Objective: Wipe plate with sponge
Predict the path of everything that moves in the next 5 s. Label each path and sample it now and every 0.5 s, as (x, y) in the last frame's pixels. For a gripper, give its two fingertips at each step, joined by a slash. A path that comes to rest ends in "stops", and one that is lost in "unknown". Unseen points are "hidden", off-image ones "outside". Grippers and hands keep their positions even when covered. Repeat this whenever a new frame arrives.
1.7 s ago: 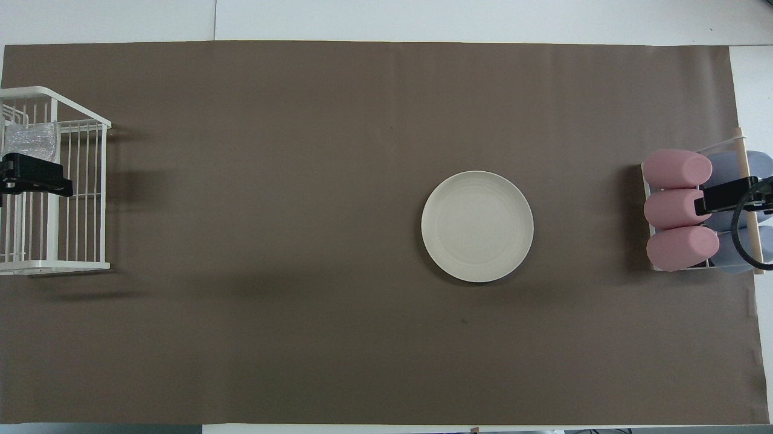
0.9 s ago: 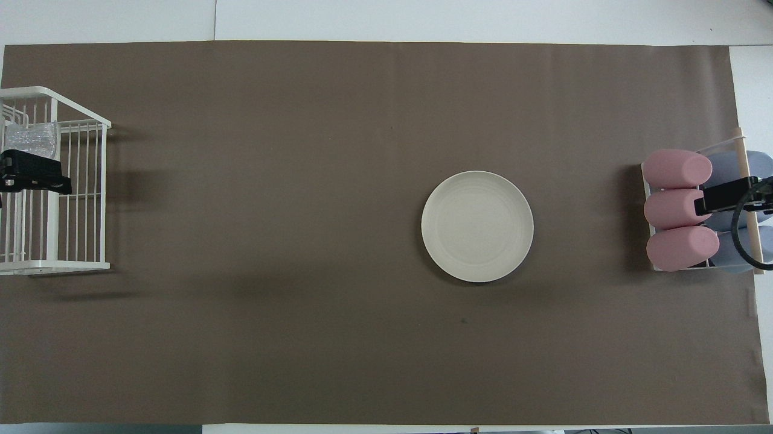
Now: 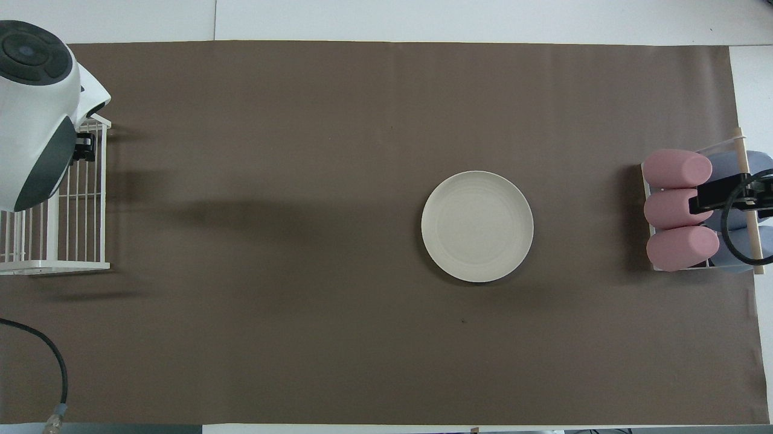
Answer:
silver mesh sponge: hidden hidden hidden hidden hidden hidden (56, 171) (127, 182) (245, 212) (321, 241) (367, 262)
robot's left gripper: (62, 159)/outside (68, 144)/(3, 129) (53, 143)/(10, 136) (37, 146)/(33, 145) (32, 142)/(29, 141) (14, 142)/(10, 142) (79, 157)/(75, 158) (134, 154)/(133, 156) (233, 193)/(233, 195) (316, 241)/(316, 242) (357, 254)/(357, 255)
robot's right gripper: (758, 208)/(694, 206) (755, 228)/(698, 188) (739, 237)/(699, 181) (705, 246)/(675, 187) (702, 246)/(676, 187) (696, 254)/(671, 195) (664, 259)/(645, 199) (628, 275)/(600, 216) (573, 280)/(548, 221) (502, 290)/(475, 230) (431, 290)/(408, 233)

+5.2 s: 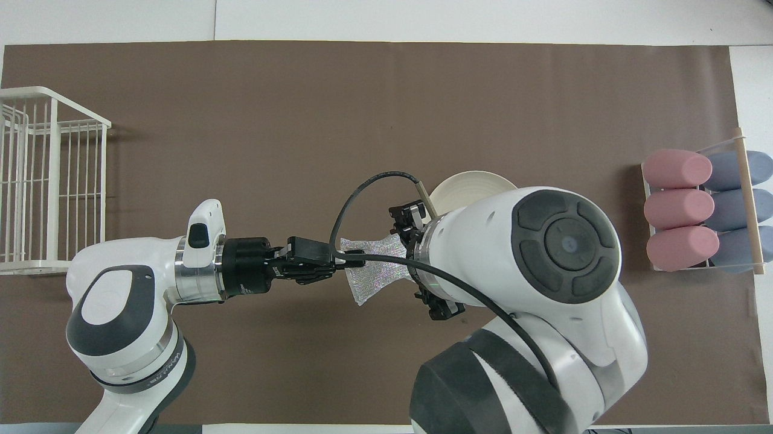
silver mesh sponge: (380, 268) (382, 269) (383, 272) (384, 275) (385, 275) (423, 252) (464, 232) (484, 234) (493, 233) (496, 234) (477, 235)
robot's left gripper: (361, 256)/(361, 257) (362, 257)/(362, 258) (363, 258)/(363, 259) (368, 263)/(368, 264) (366, 258)/(364, 268) (341, 245)/(339, 263) (283, 242)/(271, 262) (176, 245)/(148, 265) (110, 258)/(49, 272) (72, 255)/(0, 268) (64, 253)/outside
robot's right gripper: (423, 290)/(400, 233) (409, 295)/(387, 240) (405, 288)/(391, 251) (398, 271)/(396, 263) (403, 269)/(401, 264) (446, 243)/(445, 239) (486, 224)/(485, 219) (495, 237)/(494, 232) (509, 233)/(508, 228) (507, 229)/(507, 224) (488, 231)/(488, 227)

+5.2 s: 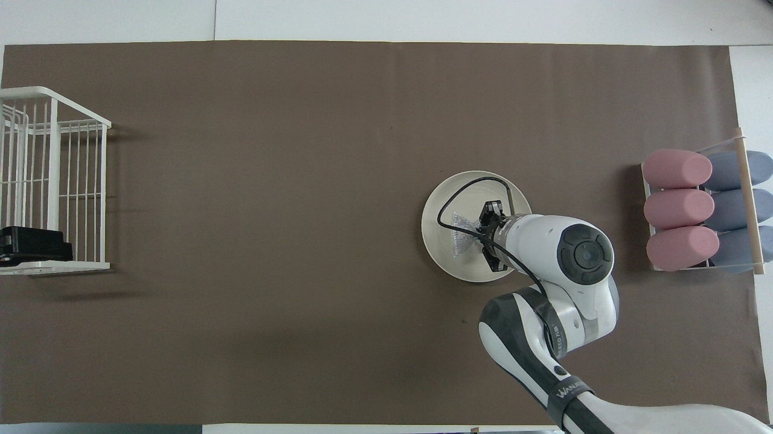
silver mesh sponge: (467, 236) (478, 232) (488, 229) (492, 226) (467, 230) (442, 238) (447, 234) (476, 222) (486, 221) (468, 221) (435, 216)
robot's left gripper: (59, 253)/outside (54, 253)/outside (43, 256)/outside (43, 256)/outside (43, 256)/outside (44, 258)/outside (45, 258)/outside (48, 258)/outside (47, 258)/outside (80, 257)/(18, 273) (171, 238)/(139, 259)
robot's right gripper: (473, 237)/(472, 233) (468, 241)/(468, 236) (501, 224)/(501, 220) (506, 223)/(506, 219) (480, 227)/(480, 222) (452, 238)/(452, 233) (457, 234)/(457, 230) (492, 220)/(492, 216) (500, 225)/(500, 221) (481, 223)/(481, 218) (439, 229)/(439, 223)

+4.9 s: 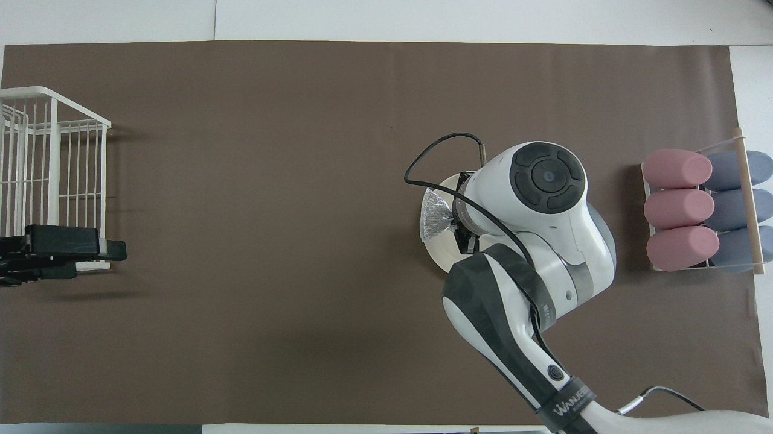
silver mesh sponge: (442, 216) (409, 215) (377, 231) (374, 223) (374, 224) (374, 224) (376, 225) (377, 226) (378, 227) (372, 229) (351, 226)
robot's left gripper: (153, 242)/(114, 263) (224, 237)/(206, 253) (286, 219)/(275, 238) (324, 208)/(311, 225) (351, 208)/(333, 220) (355, 212)/(335, 217) (357, 224)/(353, 225) (356, 225)/(355, 225) (355, 226)/(354, 226) (353, 229)/(352, 229) (332, 225)/(331, 226)
robot's right gripper: (445, 226)/(445, 221) (426, 221)/(426, 215) (391, 237)/(392, 230) (384, 225)/(384, 219) (387, 230)/(387, 224) (387, 229)/(387, 223) (388, 228)/(389, 222) (389, 228)/(389, 222) (391, 229)/(392, 217) (435, 241)/(441, 183) (558, 222)/(551, 164)

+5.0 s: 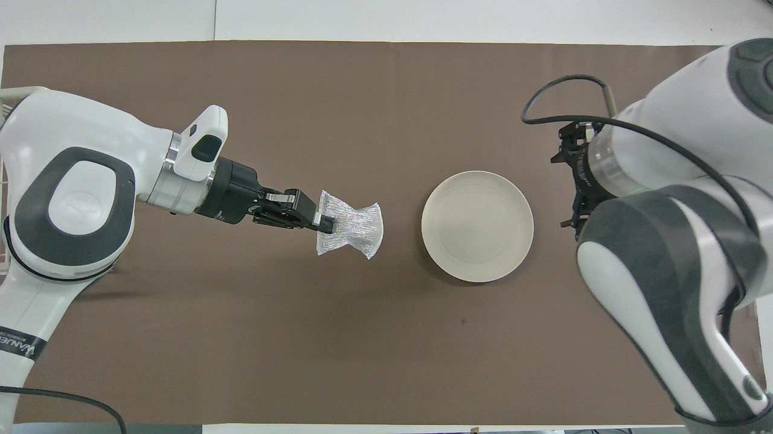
silver mesh sponge: (350, 225) (287, 222) (234, 227) hidden hidden hidden hidden hidden hidden hidden hidden
robot's left gripper: (330, 225)/(329, 225) (267, 220)/(265, 220) (182, 222)/(180, 222) (75, 212)/(72, 211) (5, 174)/(1, 173) outside (23, 162)/(20, 161) (38, 163)/(35, 163) (67, 165)/(19, 155) (102, 150)/(37, 153) (87, 139)/(25, 161)
robot's right gripper: (567, 221)/(558, 163) (716, 230)/(675, 183) (757, 239)/(696, 211) (770, 228)/(704, 222) (764, 226)/(698, 222) (724, 220)/(661, 220) (711, 221)/(649, 222) (713, 223)/(651, 224) (715, 224)/(653, 224) (716, 223)/(654, 223) (721, 206)/(659, 205)

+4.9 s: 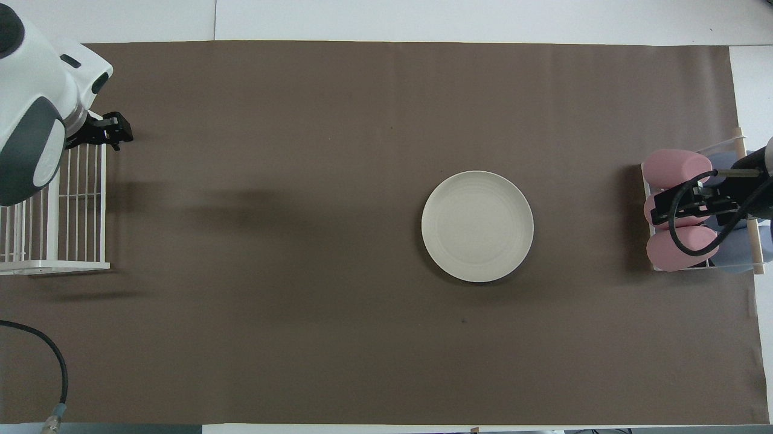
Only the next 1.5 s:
robot's left gripper: (99, 138)/(36, 157) (75, 174)/(8, 195) (60, 211)/outside (85, 213)/(18, 225)
robot's right gripper: (719, 207)/(657, 206) (736, 202)/(672, 202) (752, 202)/(688, 201) (752, 202)/(688, 201)

